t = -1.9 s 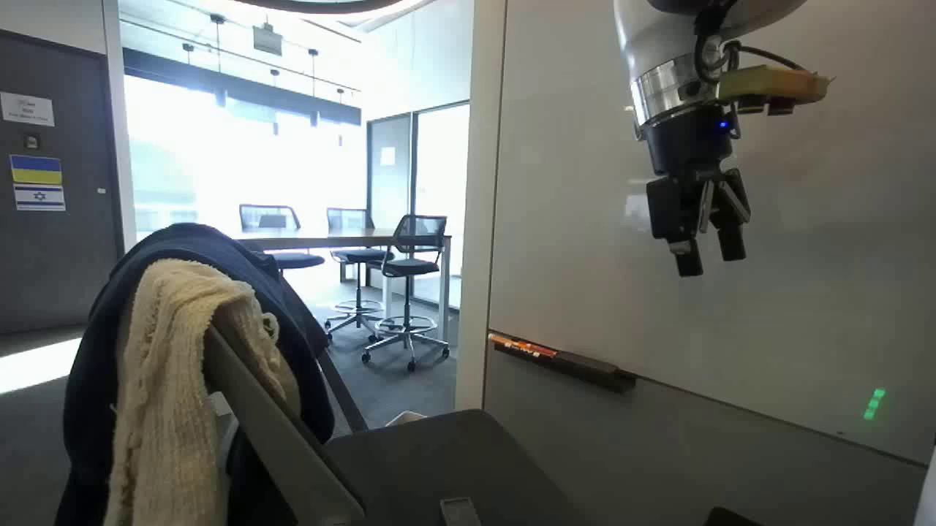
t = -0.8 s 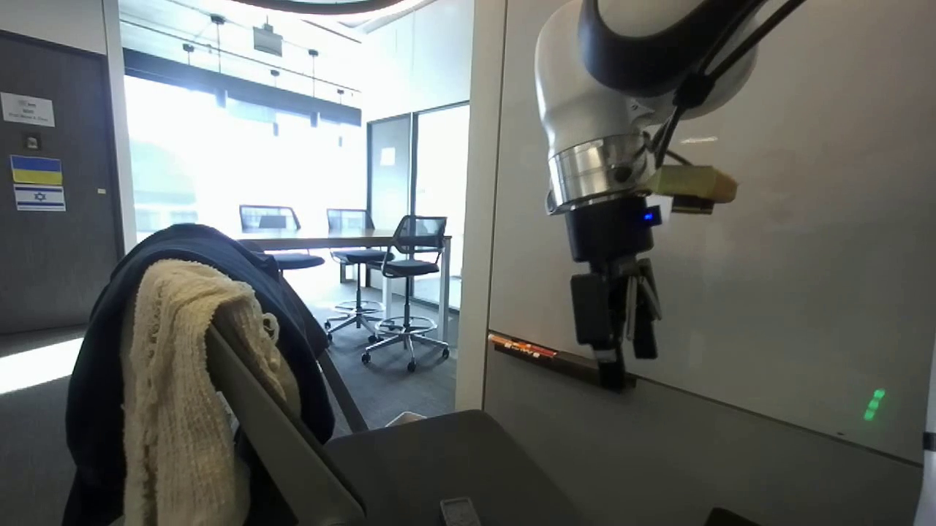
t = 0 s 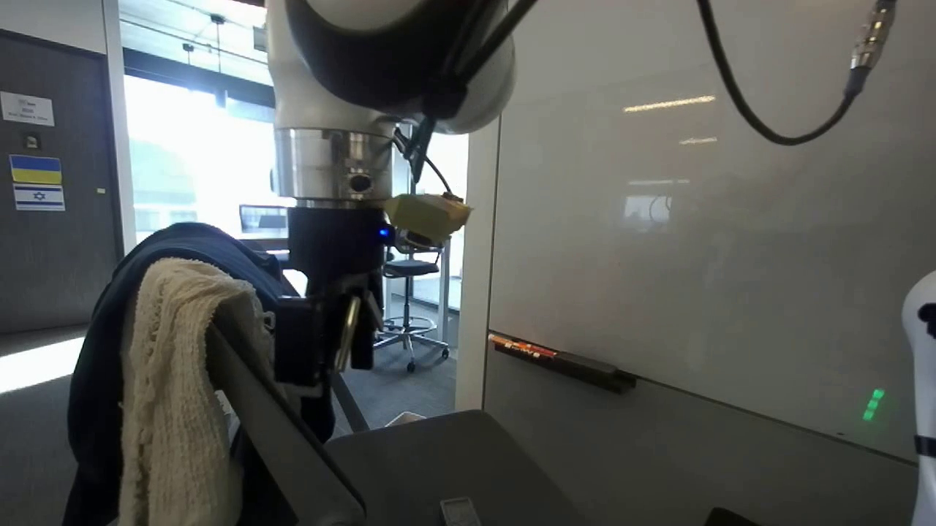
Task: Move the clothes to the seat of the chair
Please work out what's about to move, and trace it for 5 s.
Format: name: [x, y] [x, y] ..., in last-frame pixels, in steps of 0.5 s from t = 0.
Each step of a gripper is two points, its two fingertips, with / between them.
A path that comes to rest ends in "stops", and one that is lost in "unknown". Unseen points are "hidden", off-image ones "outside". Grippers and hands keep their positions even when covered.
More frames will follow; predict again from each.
dark blue garment: [197, 358] [196, 357] [201, 352] [207, 348] [215, 340] [228, 301] [268, 272] [315, 246] [330, 259] [321, 306] [314, 344]
cream knitted cloth: [187, 383] [183, 383] [180, 382] [177, 381] [177, 381] [176, 380] [172, 380] [167, 381] [164, 383] stops
gripper: [364, 369]/[324, 418] [308, 310]/[295, 355] [261, 288]/[243, 336] [309, 319]/[304, 342] [319, 312]/[318, 313] [342, 191]/[341, 192] [405, 115]/[404, 115] [466, 64]/[464, 65] [492, 104]/[490, 106] [493, 216]/[493, 217] [508, 337]/[507, 339]

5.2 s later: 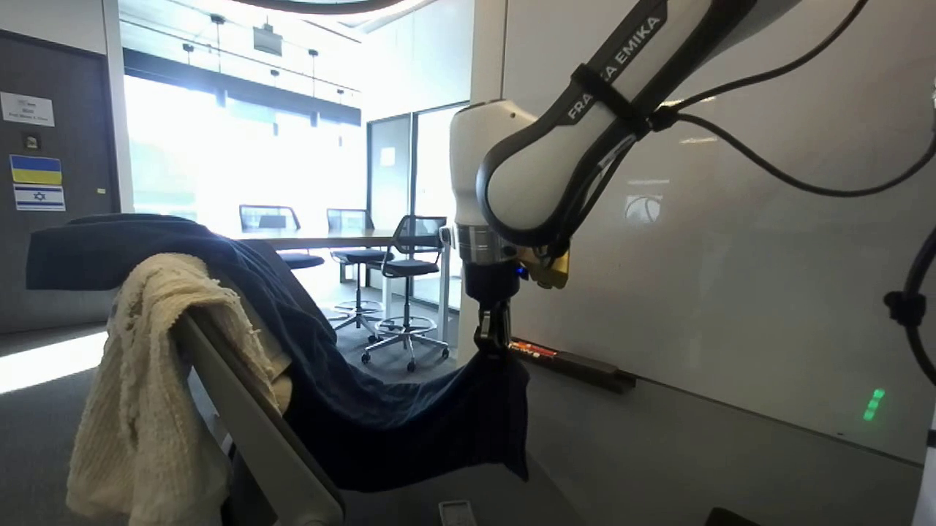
dark blue garment: [310, 357] [305, 376] [273, 367] stops
gripper: [498, 364]/[497, 367] [473, 412]/[472, 415] [459, 424]/[455, 443] [426, 350]/[413, 387] [324, 321]/[293, 360] [286, 308]/[258, 345] [283, 318]/[252, 356] [250, 321]/[230, 360] [244, 297]/[232, 332] [263, 277]/[250, 306] [256, 286]/[237, 315]

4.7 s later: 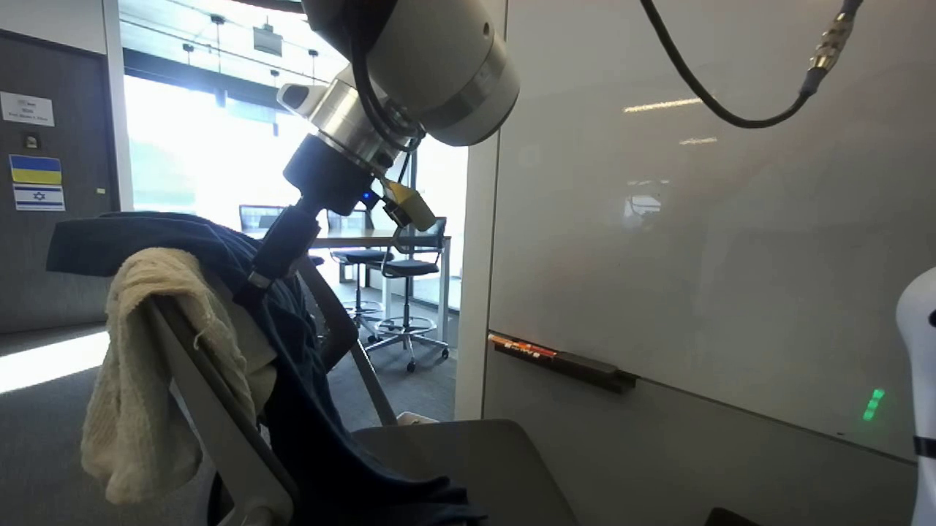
dark blue garment: [268, 365] [268, 365] [268, 365] [269, 364] [275, 362] [315, 354] [322, 311] [356, 352] [390, 394] [417, 432] [418, 459]
cream knitted cloth: [164, 370] [164, 370] [164, 370] [165, 369] [171, 364] [196, 324] [219, 281] [304, 339] [389, 398] [453, 450] [438, 472]
gripper: [261, 278]/[246, 305] [258, 305]/[240, 338] [256, 305]/[240, 341] [247, 318]/[239, 334] [249, 305]/[247, 308] [279, 212]/[277, 214] [316, 166]/[315, 169] [407, 213]/[406, 217] [461, 272]/[460, 276] [435, 312]/[434, 316] [440, 295]/[434, 311]

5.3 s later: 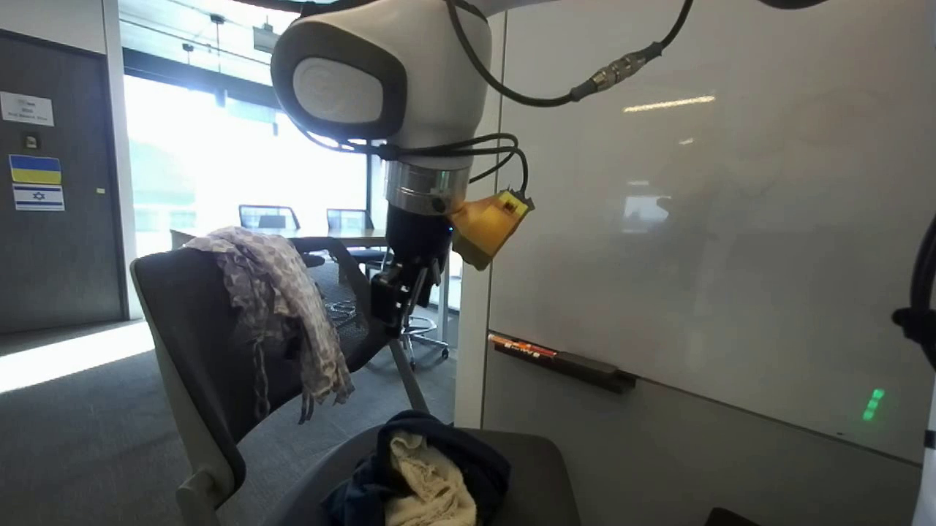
purple checkered cloth: [281, 304] [281, 304] [281, 304] [281, 304] [281, 304] [281, 304] [281, 304] [281, 304] [282, 303] [283, 272] [284, 231]
gripper: [421, 305]/[397, 333] [305, 296]/[252, 326] [268, 270]/[220, 301] [279, 245]/[232, 270] [272, 279]/[219, 302] [286, 267]/[238, 288] [308, 264]/[268, 288] [302, 284]/[261, 306] [292, 288]/[266, 300] [285, 289]/[281, 290] [277, 232]/[274, 234]

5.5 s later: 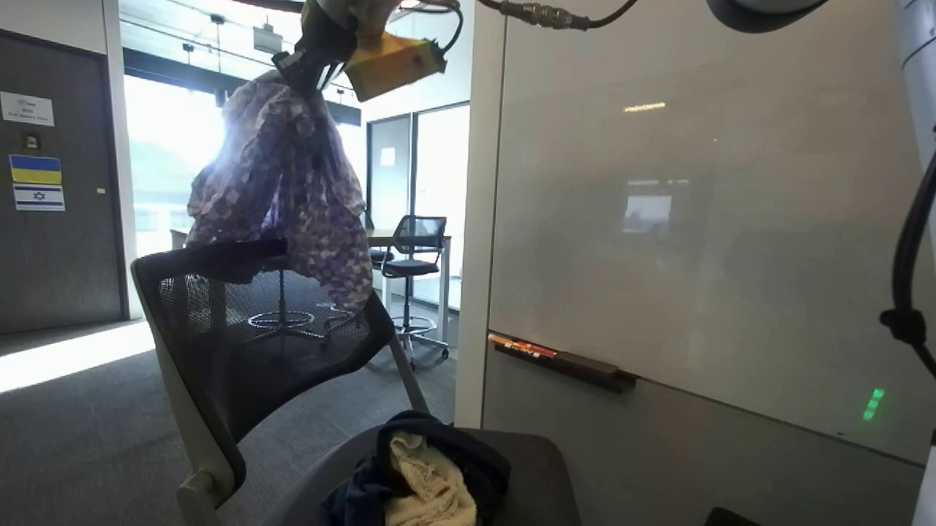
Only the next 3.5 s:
purple checkered cloth: [285, 187] [332, 212] [395, 294] [434, 377] [438, 428] [438, 446] [435, 451] [435, 459]
gripper: [304, 97]/[300, 98] [361, 107]/[358, 109] [438, 195]/[436, 197] [416, 299]/[413, 302] [475, 363]/[473, 366] [476, 393]/[473, 396] [461, 393]/[452, 401] [447, 361]/[417, 382]

